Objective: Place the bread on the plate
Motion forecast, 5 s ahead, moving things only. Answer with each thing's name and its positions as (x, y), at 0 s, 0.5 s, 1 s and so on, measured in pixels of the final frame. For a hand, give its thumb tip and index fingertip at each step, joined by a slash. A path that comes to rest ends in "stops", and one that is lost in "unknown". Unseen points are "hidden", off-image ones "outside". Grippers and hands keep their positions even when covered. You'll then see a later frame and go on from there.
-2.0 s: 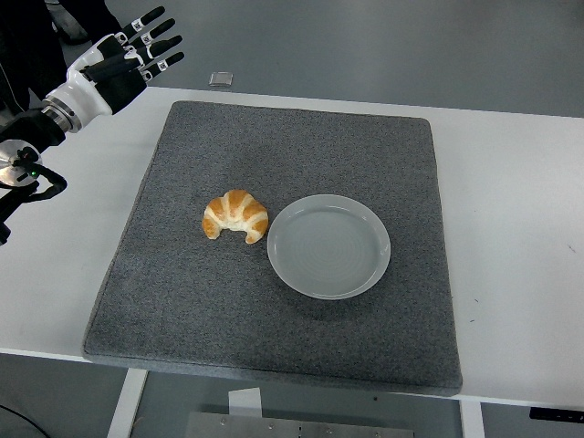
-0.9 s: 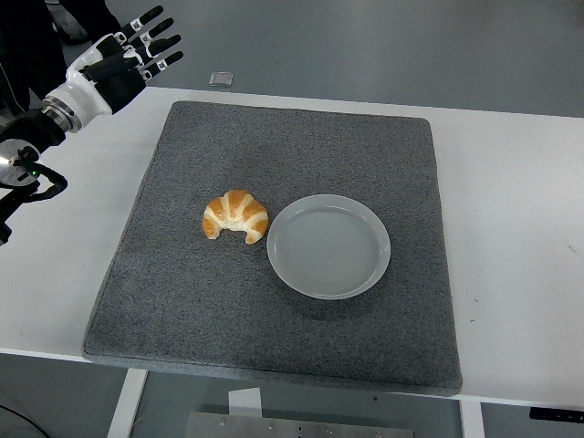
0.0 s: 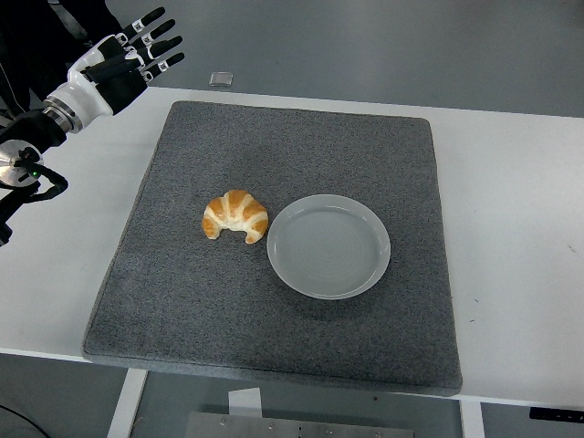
golden croissant: (235, 215) (235, 215) (235, 215) (235, 215) (235, 215) (235, 215) (235, 215) (235, 215) (236, 216) (237, 212) (236, 197)
black and white robot hand: (181, 38)/(163, 10) (183, 37)/(167, 8) (210, 87)/(209, 30) (231, 132)/(251, 60) (221, 188)/(259, 126) (230, 209)/(271, 152) (235, 228)/(274, 176) (244, 237)/(279, 185) (245, 236)/(273, 195) (249, 229)/(270, 206) (248, 213)/(270, 191)

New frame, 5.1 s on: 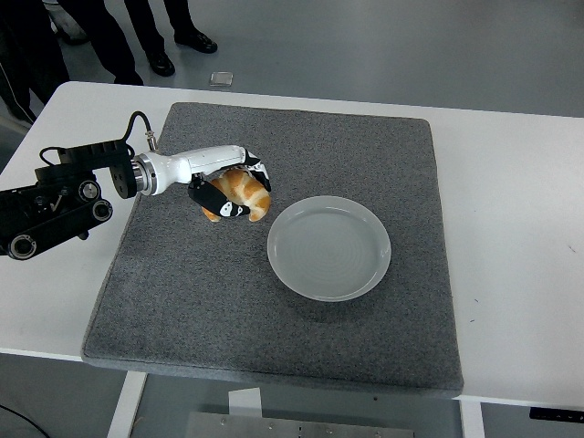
golden croissant: (235, 194) (213, 141) (222, 69) (279, 77) (355, 157) (342, 215) (331, 238) (323, 244) (321, 237) (319, 235) (318, 233)
black and white robot hand: (248, 211)/(270, 189) (227, 158)/(250, 136) (237, 91)/(264, 66) (293, 100)/(323, 76) (367, 178)/(398, 158) (352, 233)/(380, 215) (342, 256)/(367, 238) (333, 261)/(358, 243) (331, 254)/(356, 235) (329, 253)/(358, 229) (324, 250)/(357, 214)

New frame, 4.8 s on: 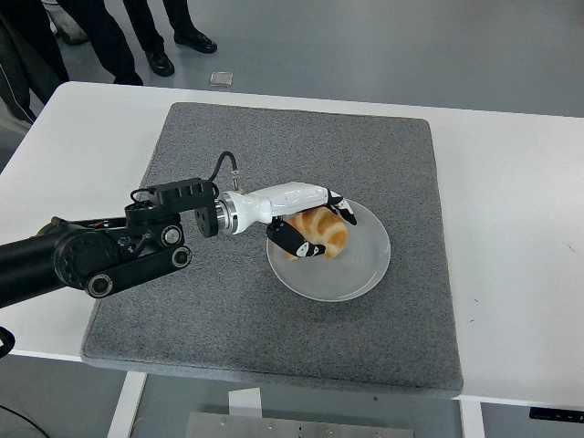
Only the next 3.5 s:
black and white robot hand: (324, 249)/(355, 223) (323, 252)/(361, 200) (323, 204)/(356, 129) (285, 105)/(294, 28) (224, 42)/(216, 0) (182, 24)/(166, 0) (171, 32)/(153, 6) (171, 42)/(155, 14)

